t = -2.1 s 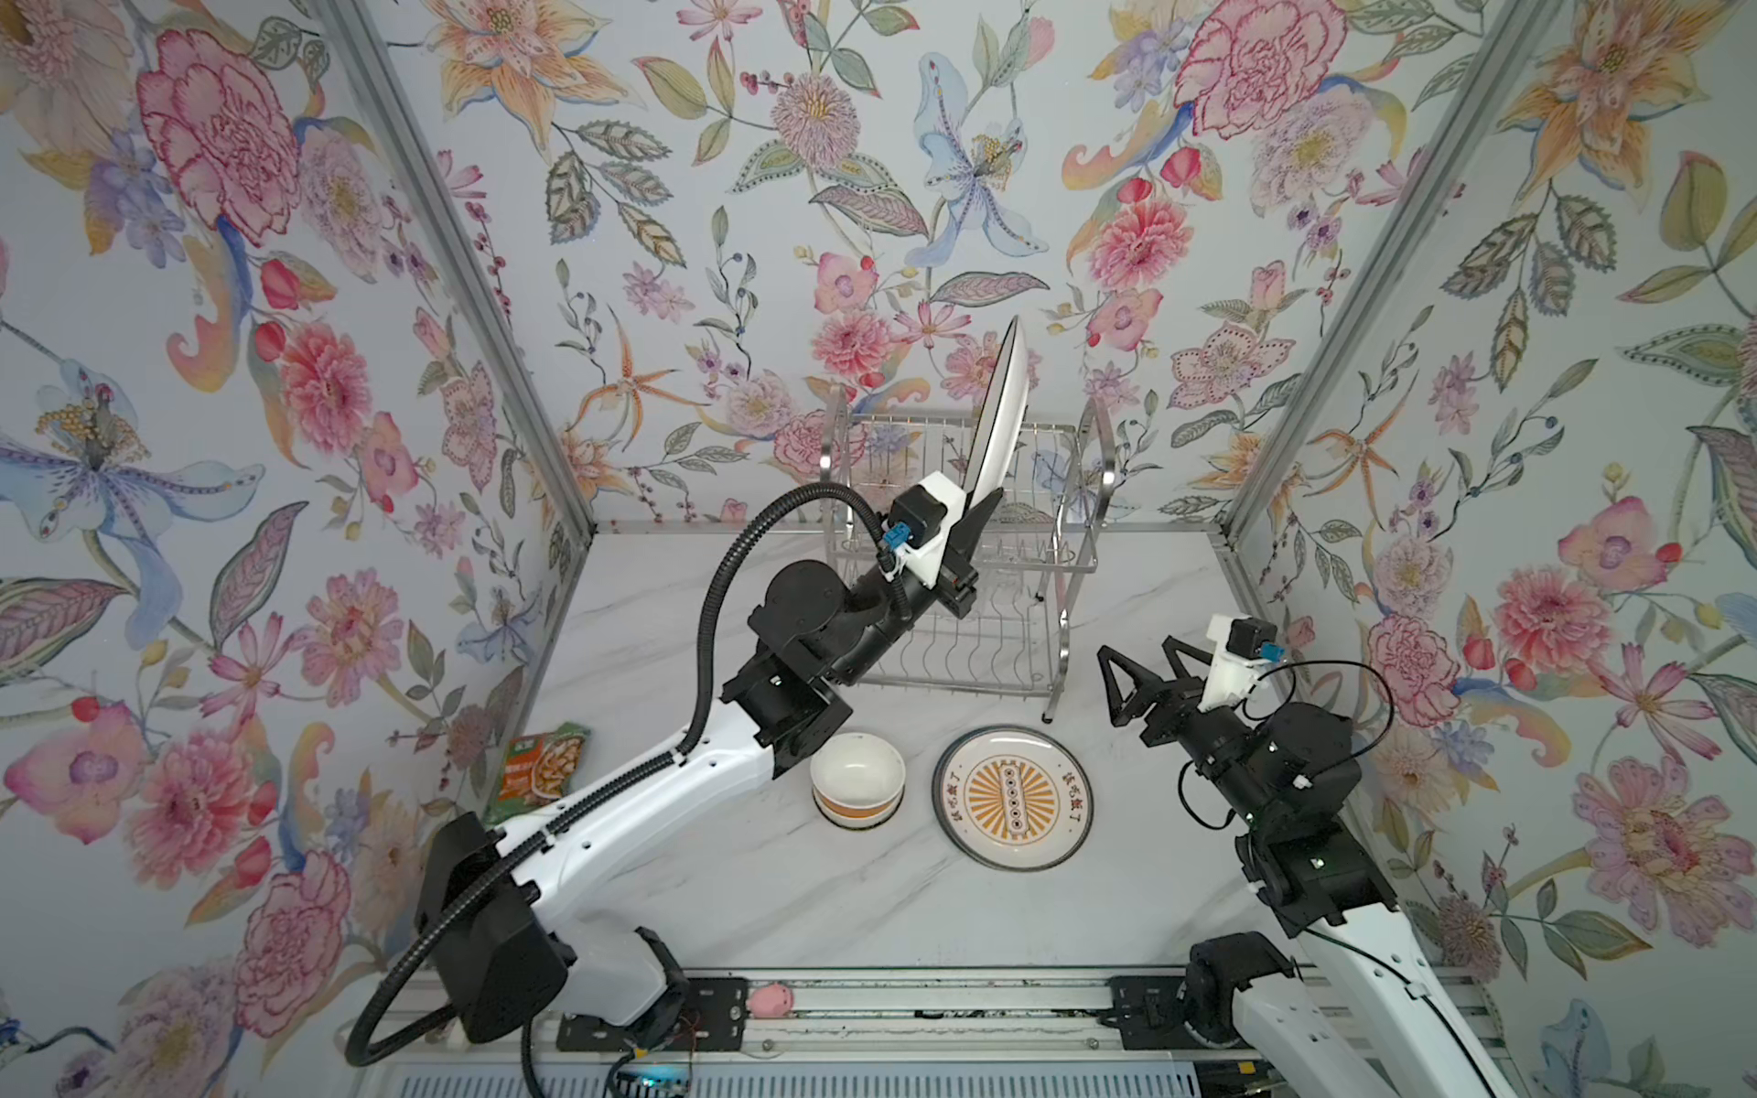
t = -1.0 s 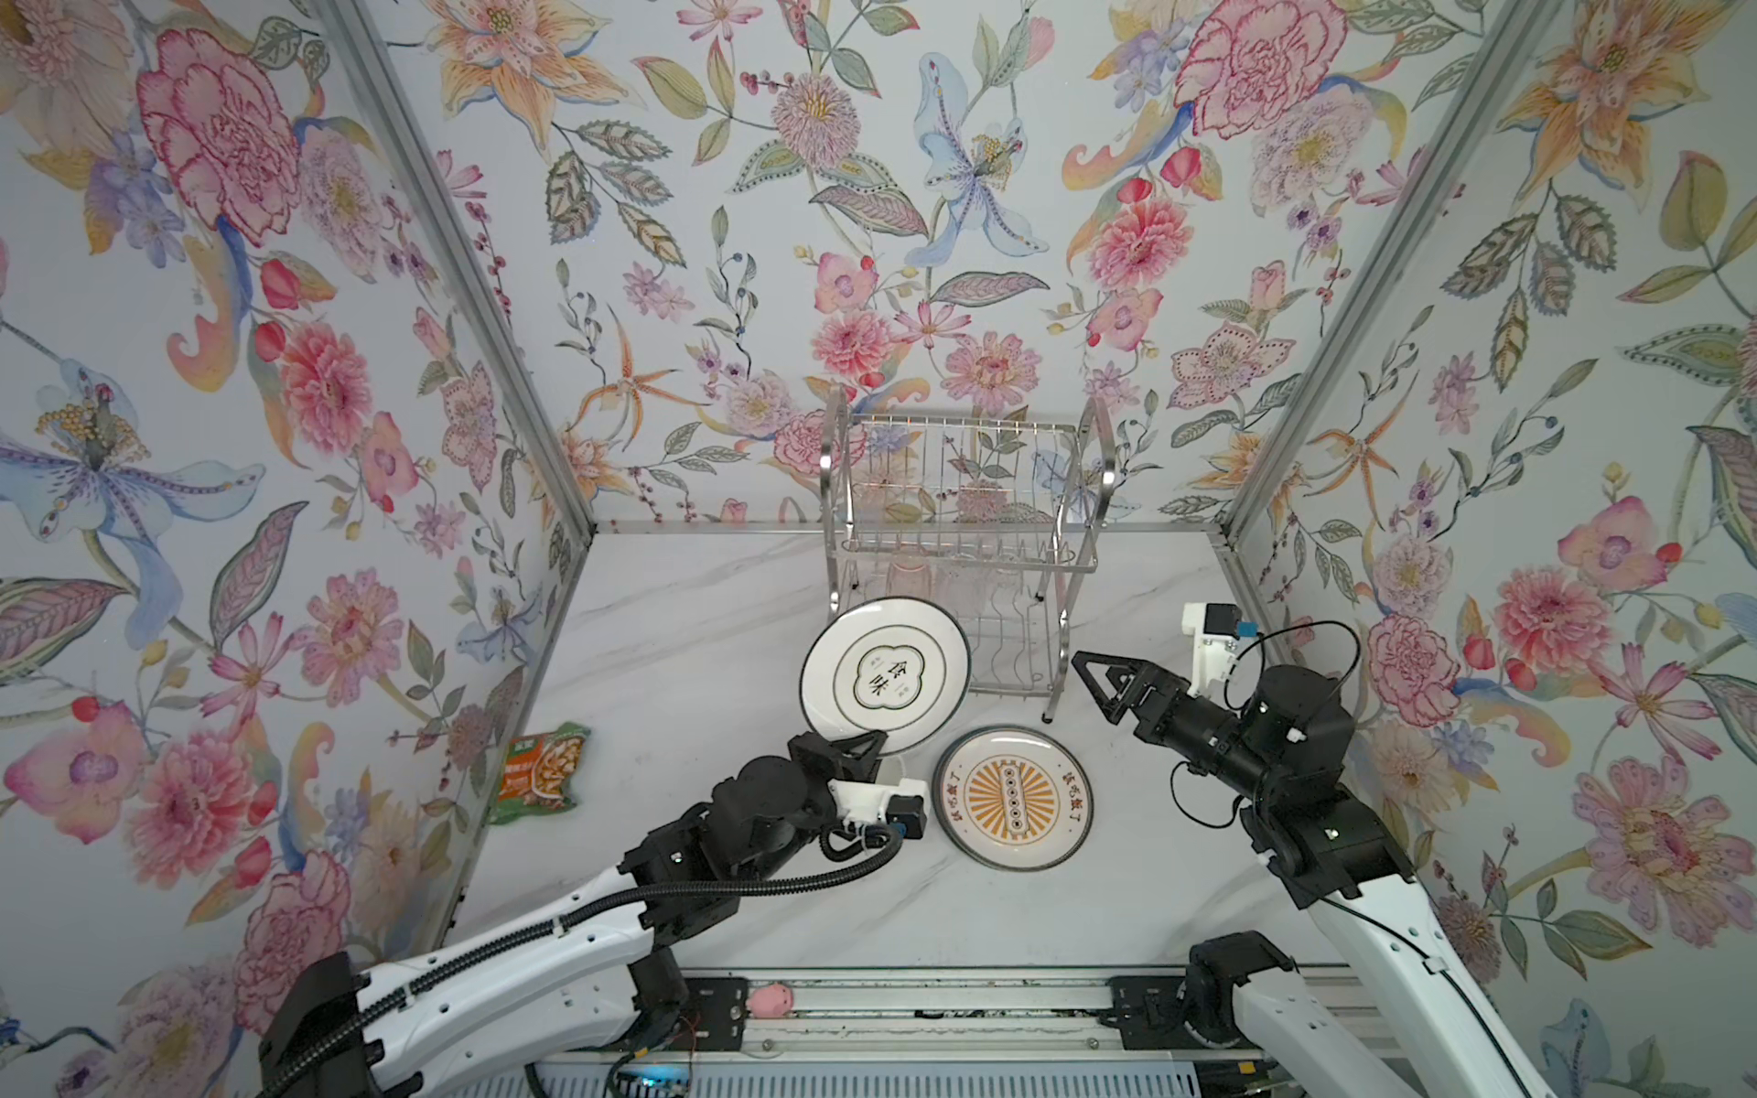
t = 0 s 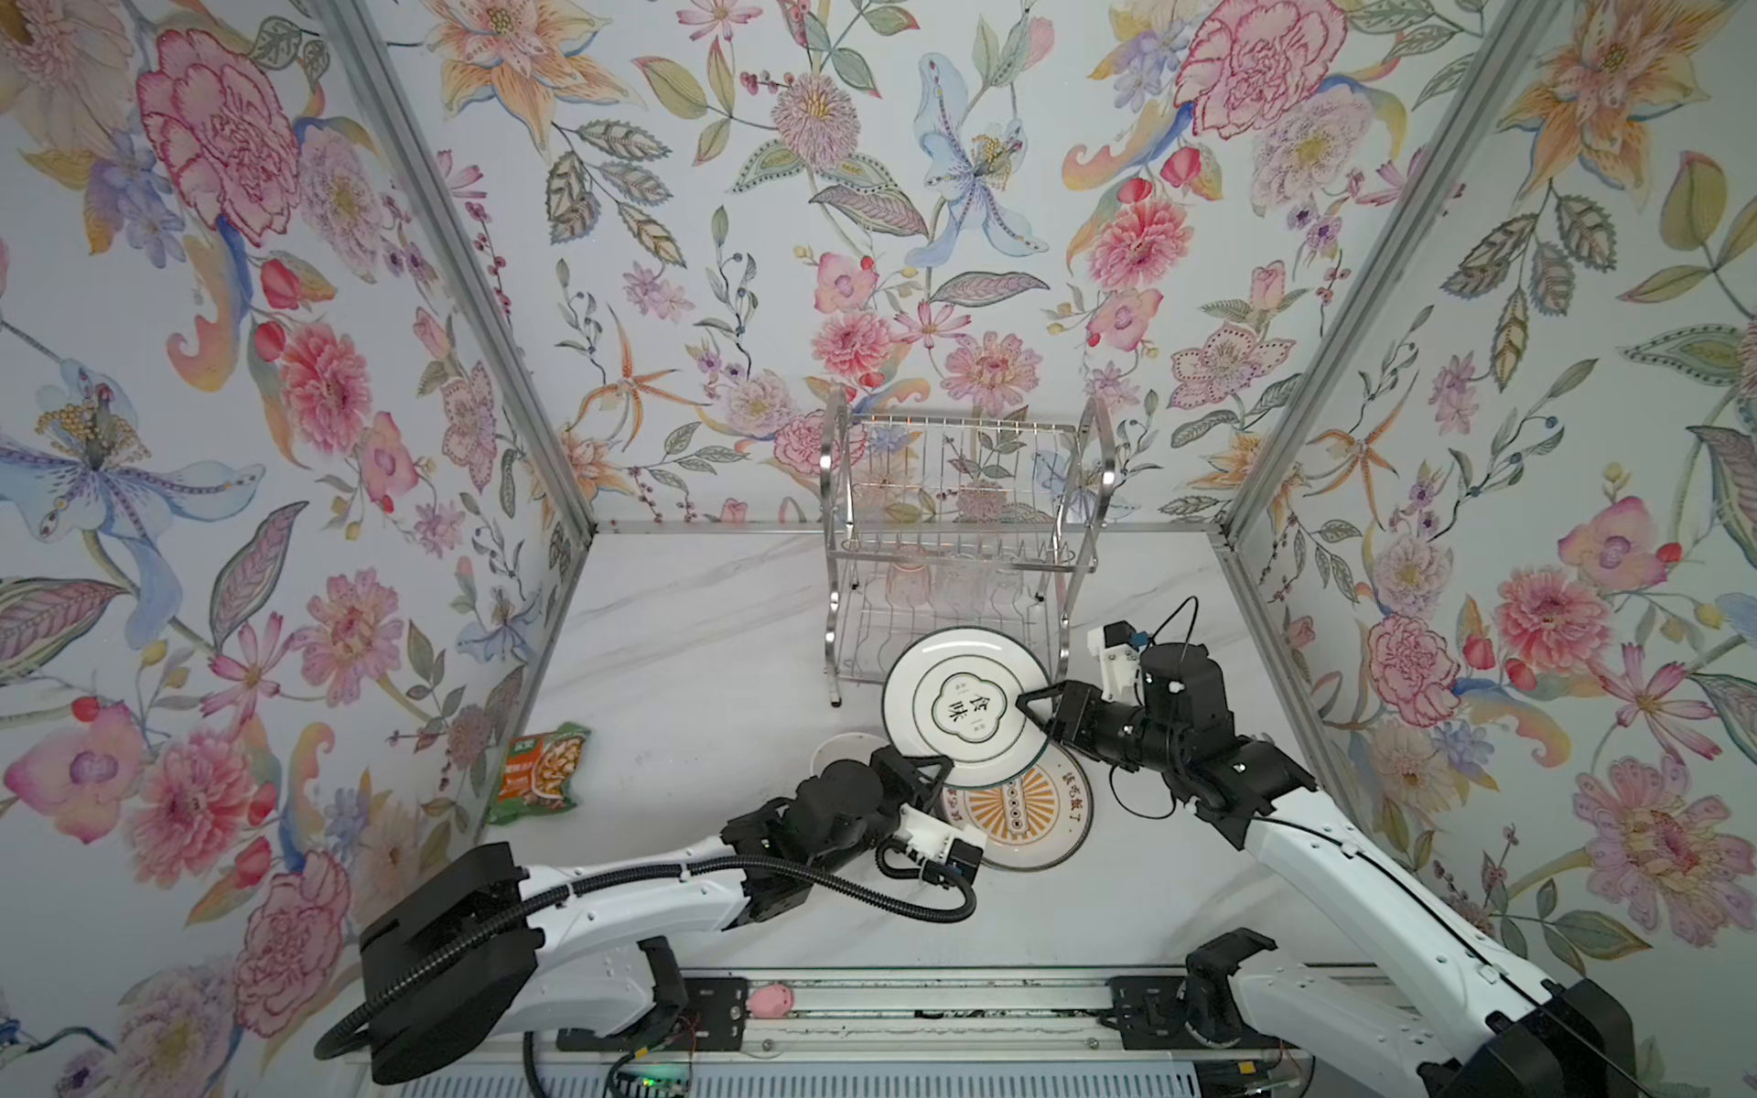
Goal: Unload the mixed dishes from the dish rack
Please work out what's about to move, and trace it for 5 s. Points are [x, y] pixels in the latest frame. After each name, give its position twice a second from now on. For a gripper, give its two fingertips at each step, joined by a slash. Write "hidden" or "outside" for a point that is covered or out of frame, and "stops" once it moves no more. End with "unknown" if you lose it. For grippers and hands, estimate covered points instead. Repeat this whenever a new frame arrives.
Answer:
white plate with dark rim: [966, 705] [983, 707] [996, 705] [1018, 702] [1048, 736] [1037, 783] [1032, 788] [1027, 793] stops
robot's left gripper: [950, 761]/[949, 766] [965, 760]/[963, 765] [968, 760]/[967, 764] [976, 705]/[979, 769] [895, 602]/[943, 681] [862, 640]/[901, 717] [855, 636]/[894, 706] [840, 619]/[886, 682] [797, 601]/[856, 647] [798, 618]/[852, 653] [813, 616]/[856, 637]
robot's right gripper: [1018, 700]/[1038, 711] [1039, 700]/[1045, 705] [1044, 701]/[1046, 703] [1078, 702]/[1081, 704] [1108, 737]/[1111, 740] [1092, 778]/[1096, 780] [1085, 785]/[1089, 787] [1081, 785]/[1093, 794] [1075, 779]/[1095, 794] [1059, 766]/[1090, 785] [1062, 736]/[1112, 755]

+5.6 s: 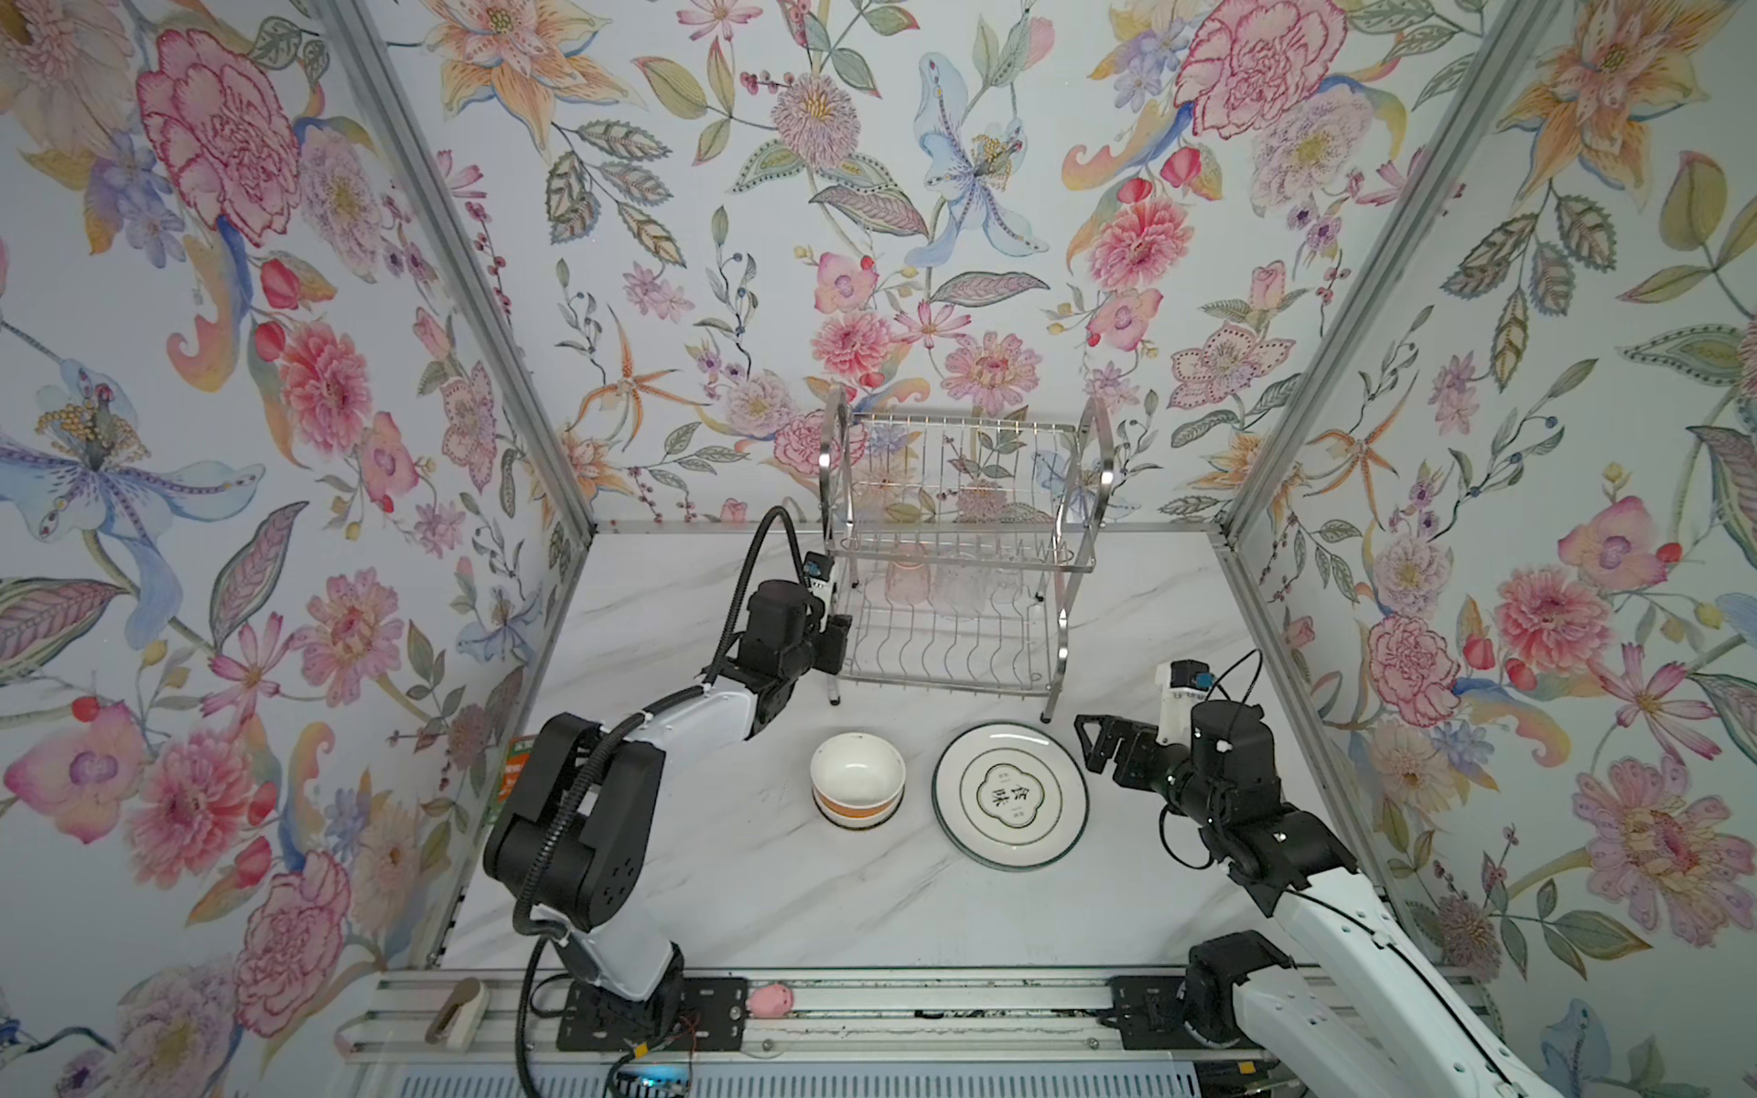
robot's right gripper: [1078, 720]/[1139, 732] [1080, 715]/[1142, 724] [1063, 713]/[1127, 701] [1027, 715]/[1089, 686] [979, 697]/[1037, 658] [940, 650]/[996, 612] [934, 610]/[990, 576] [923, 583]/[977, 548] [918, 582]/[969, 548] [924, 571]/[966, 543] [925, 567]/[959, 542]

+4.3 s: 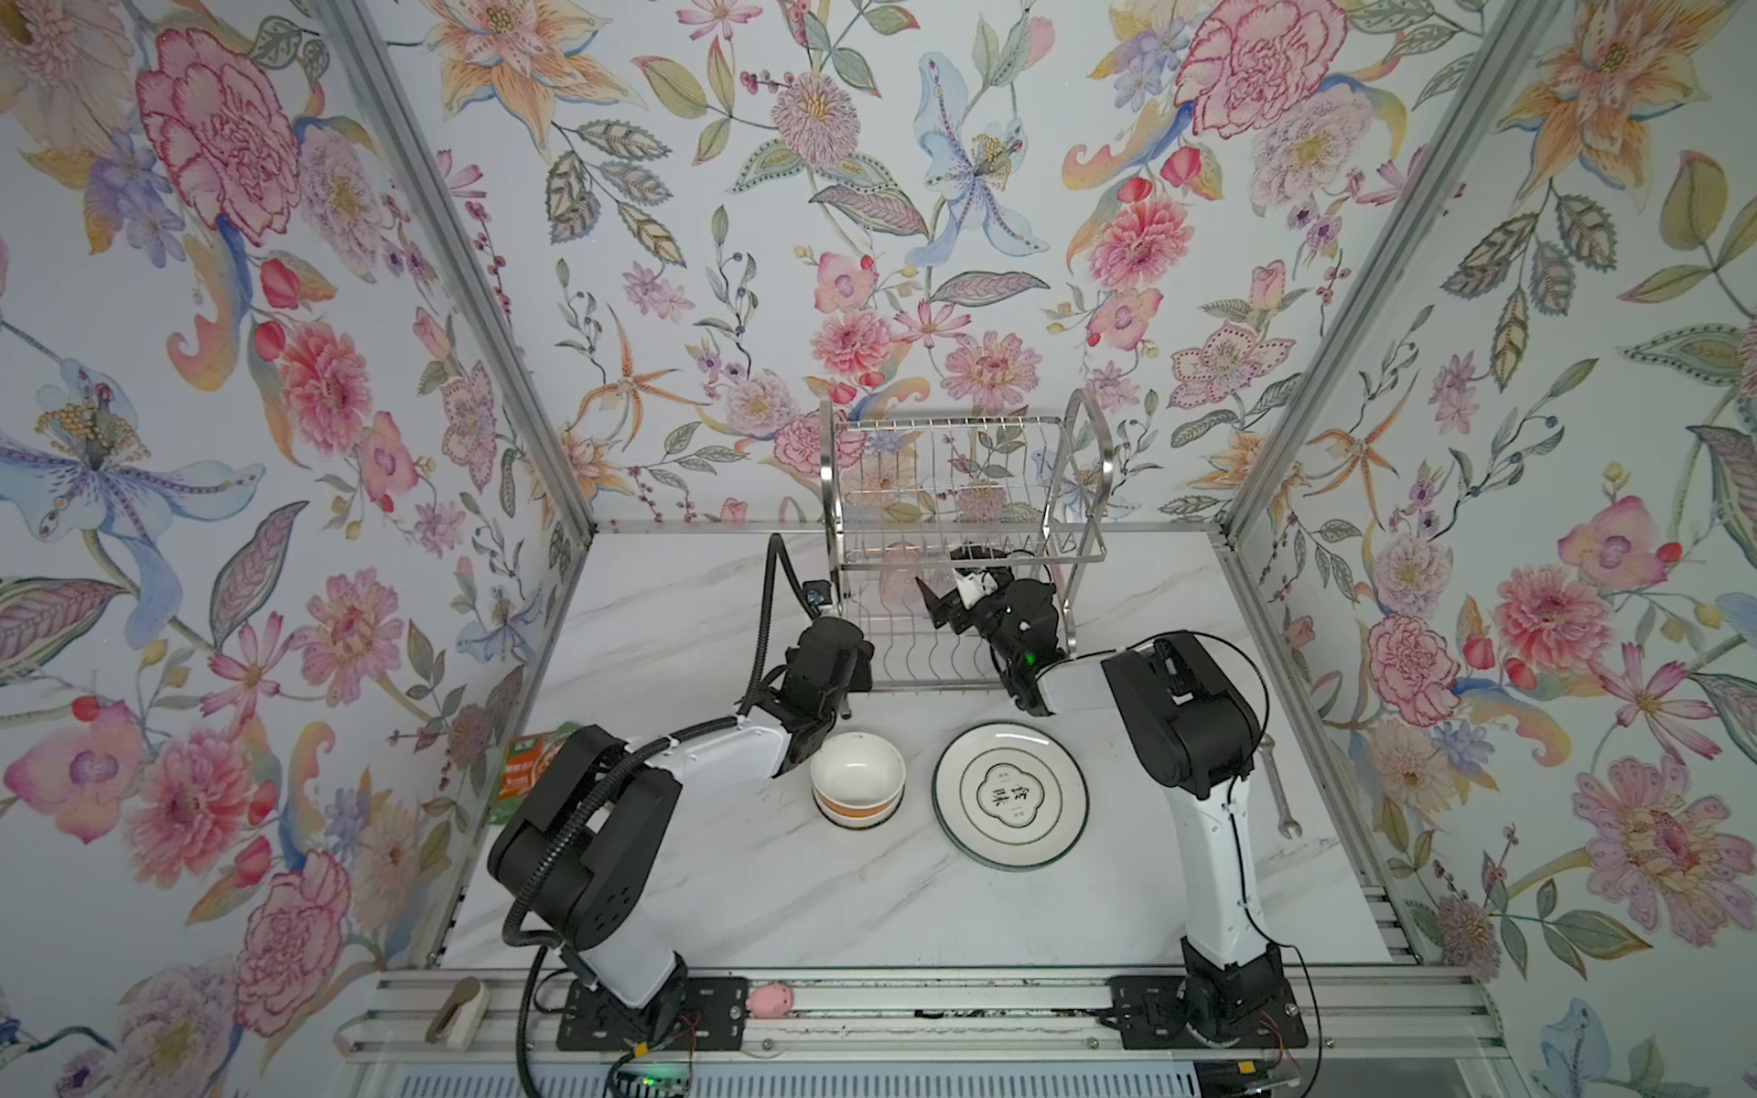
clear cup: [950, 585] [950, 581] [950, 576] [942, 590] [951, 590] [967, 612] [990, 648] [1005, 672] [1012, 681] [1015, 681] [1001, 678]
robot's left gripper: [835, 638]/[845, 637] [835, 638]/[845, 637] [835, 638]/[845, 637] [834, 632]/[844, 631] [825, 629]/[835, 628] [802, 619]/[853, 617] [775, 613]/[847, 621] [858, 620]/[919, 674] [954, 643]/[992, 705] [988, 652]/[1005, 679] [994, 648]/[997, 653]
robot's right gripper: [918, 578]/[966, 544] [927, 566]/[962, 542] [925, 570]/[959, 544] [917, 594]/[950, 567] [926, 589]/[962, 561] [941, 611]/[977, 581] [976, 633]/[1011, 611] [1021, 628]/[1041, 641] stops

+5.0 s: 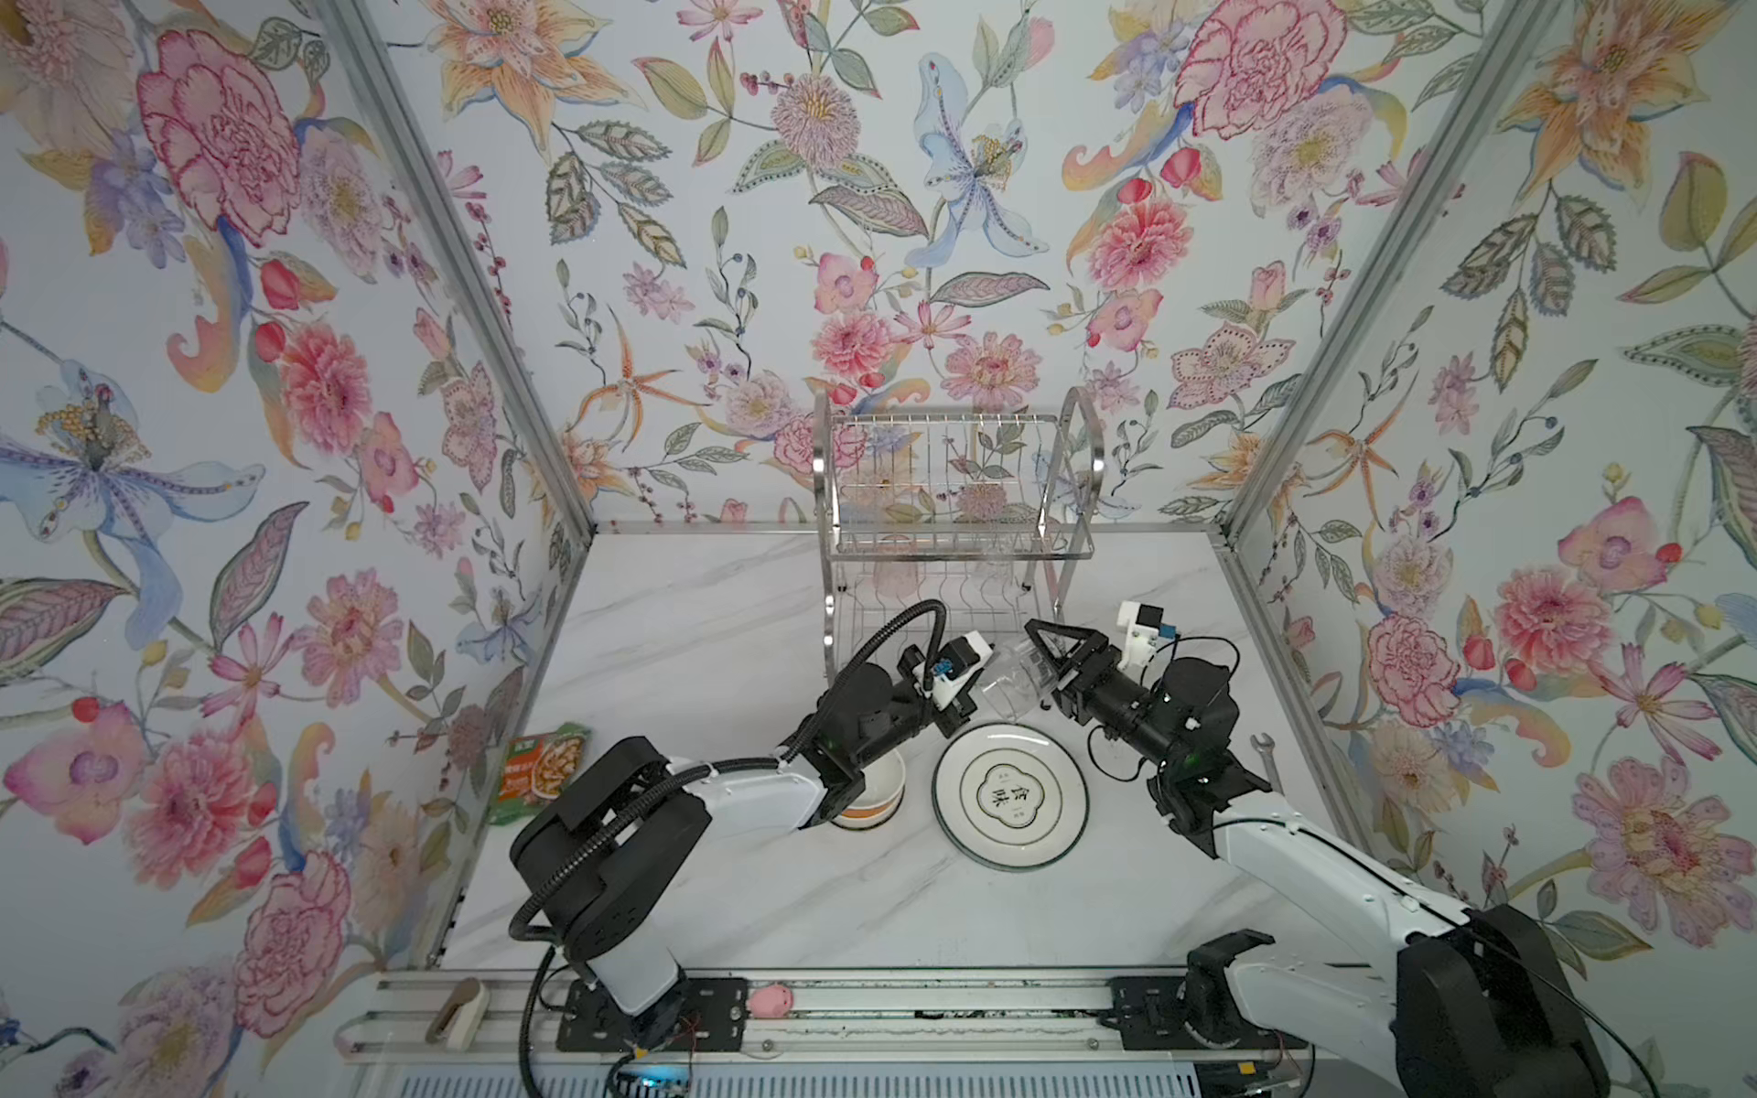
clear cup: [1007, 681] [906, 643] [802, 604] [698, 613] [653, 662] [651, 682] [651, 687] [651, 689] [651, 689] hidden hidden
robot's left gripper: [994, 649]/[998, 654] [940, 640]/[945, 645] [757, 609]/[763, 610] [653, 608]/[659, 608] [629, 665]/[635, 665] [622, 690]/[627, 691] [611, 692]/[640, 695] [588, 666]/[650, 669] [596, 590]/[675, 596] [696, 602]/[768, 635] [718, 627]/[786, 666]
robot's right gripper: [1028, 625]/[1033, 650] [1041, 623]/[1061, 644] [1033, 645]/[1080, 643] [1009, 676]/[1065, 640] [982, 687]/[1034, 639] [977, 693]/[1030, 643] [980, 692]/[1035, 644] [975, 685]/[1032, 638] [946, 687]/[998, 639] [920, 683]/[966, 630] [894, 648]/[939, 600]

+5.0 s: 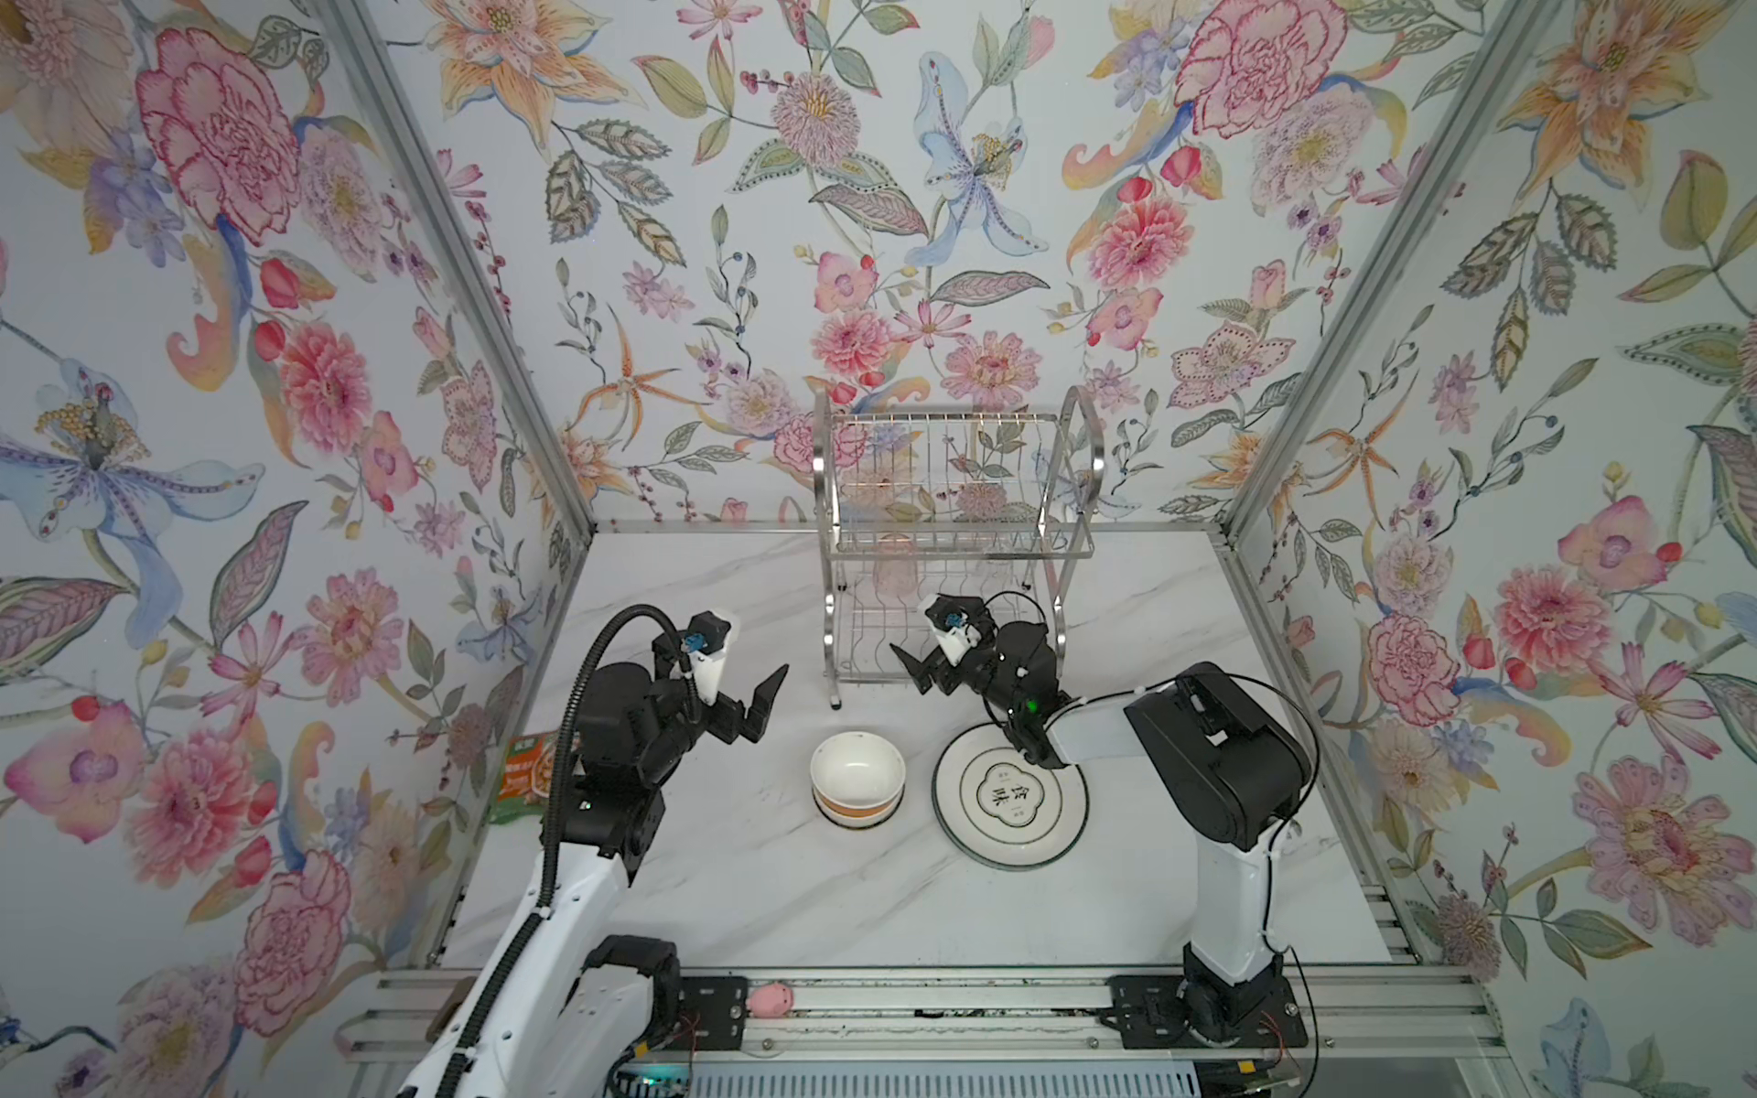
translucent pink cup: [895, 576] [895, 576] [894, 576] [893, 576] [890, 572] [889, 575] [894, 592] [904, 603] [912, 626] [958, 643] [995, 657]
robot's left gripper: [719, 629]/[786, 668] [718, 635]/[785, 676] [716, 635]/[783, 677] [719, 645]/[784, 688] [716, 649]/[781, 693] [716, 649]/[781, 692] [714, 647]/[780, 690] [713, 641]/[781, 683] [720, 629]/[787, 670] [769, 628]/[829, 680] [857, 642]/[904, 708]
robot's right gripper: [893, 644]/[938, 597] [878, 593]/[922, 549] [865, 576]/[906, 533] [857, 571]/[893, 528] [860, 568]/[885, 537] [860, 572]/[884, 542] [867, 595]/[891, 564] [880, 607]/[904, 573] [883, 633]/[909, 595] [922, 653]/[956, 625] [1024, 611]/[1046, 617]

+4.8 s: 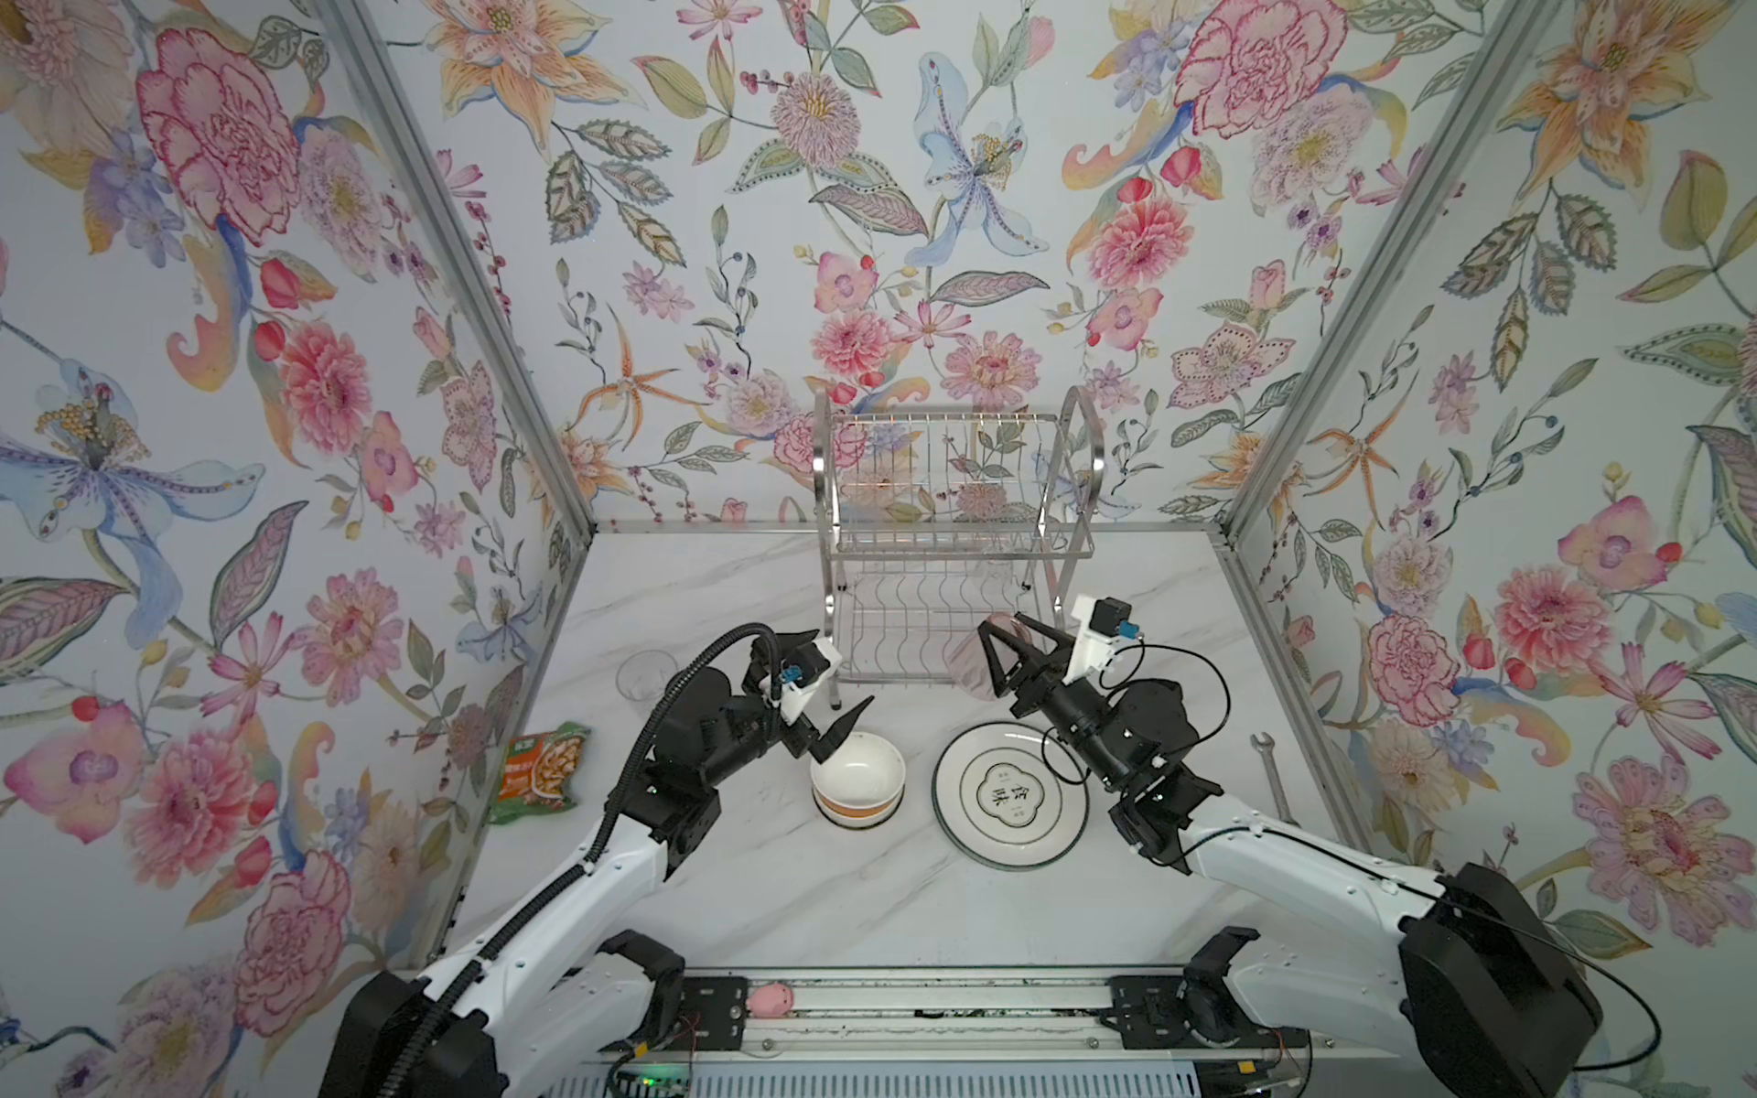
translucent pink cup: [986, 653] [1010, 662] [1013, 662] [1015, 658] [1011, 654] [1007, 651] [951, 631] [866, 603] [762, 578] [723, 582] [703, 587]
robot's left gripper: [819, 635]/[871, 698] [901, 641]/[945, 706] [952, 628]/[991, 686] [978, 627]/[1006, 671] [995, 637]/[1007, 655] [994, 628]/[998, 632] [954, 625]/[958, 629] [840, 595]/[845, 598] [719, 547]/[724, 549] [679, 577]/[685, 578] [679, 596]/[683, 597]
robot's right gripper: [982, 626]/[1012, 619] [1026, 620]/[1041, 633] [1030, 620]/[1041, 636] [1032, 618]/[1040, 635] [1030, 615]/[1035, 634] [1033, 609]/[1036, 628] [1023, 609]/[1048, 615] [971, 654]/[1025, 613] [941, 690]/[997, 626] [952, 690]/[1011, 629] [965, 685]/[1028, 626]

